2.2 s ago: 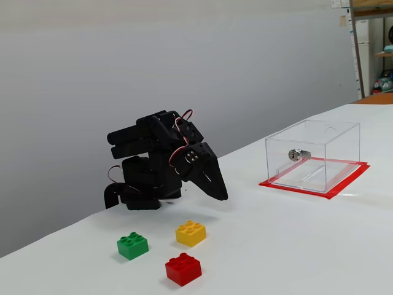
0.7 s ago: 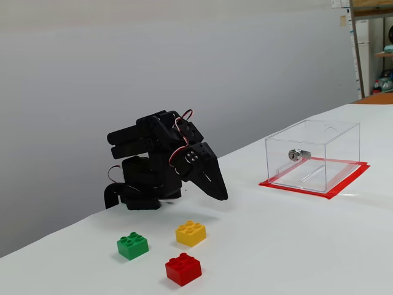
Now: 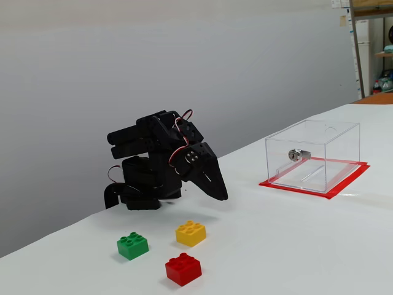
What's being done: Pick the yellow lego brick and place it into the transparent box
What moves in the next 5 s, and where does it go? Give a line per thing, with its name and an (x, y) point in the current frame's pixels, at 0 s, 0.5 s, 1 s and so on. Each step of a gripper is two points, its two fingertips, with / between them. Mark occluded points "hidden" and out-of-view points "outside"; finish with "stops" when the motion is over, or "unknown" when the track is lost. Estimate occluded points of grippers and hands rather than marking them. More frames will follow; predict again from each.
gripper: (222, 204)/(222, 204) (222, 204)/(222, 204) (226, 174)/(226, 174) (238, 147)/(238, 147) (216, 168)/(216, 168) (187, 202)/(187, 202) (180, 198)/(180, 198) (180, 208)/(179, 208) (182, 217)/(171, 215) (183, 214)/(159, 212) (187, 221)/(161, 221)

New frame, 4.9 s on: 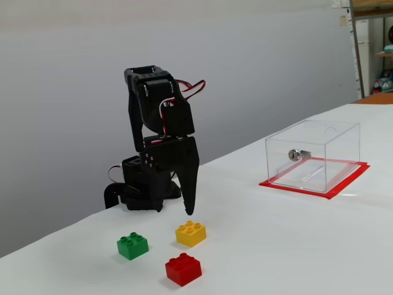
yellow lego brick: (191, 234) (191, 234) (191, 234) (191, 234) (191, 234) (193, 234) (195, 234) (208, 216) (236, 173) (264, 129) (290, 104)
gripper: (186, 217)/(161, 217) (193, 231)/(167, 230) (199, 233)/(172, 232) (198, 235)/(171, 232) (193, 239)/(167, 235) (193, 243)/(166, 239) (195, 243)/(182, 242) (199, 241)/(186, 240) (249, 167)/(236, 173) (289, 101)/(281, 110) (295, 91)/(292, 98)

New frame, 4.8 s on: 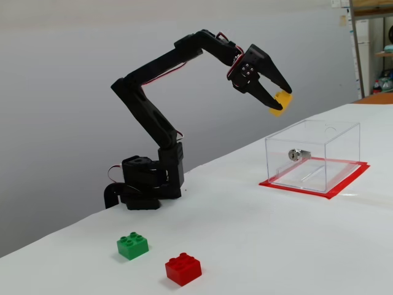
yellow lego brick: (281, 103) (304, 106) (317, 107) (329, 153) (327, 163) stops
gripper: (290, 94)/(286, 102) (317, 90)/(315, 97) (327, 97)/(326, 103) (327, 97)/(326, 106) (329, 97)/(328, 106) (312, 94)/(305, 104) (261, 119)/(261, 119) (233, 158)/(232, 158) (225, 180)/(225, 180) (223, 201)/(223, 202) (222, 204)/(222, 204)

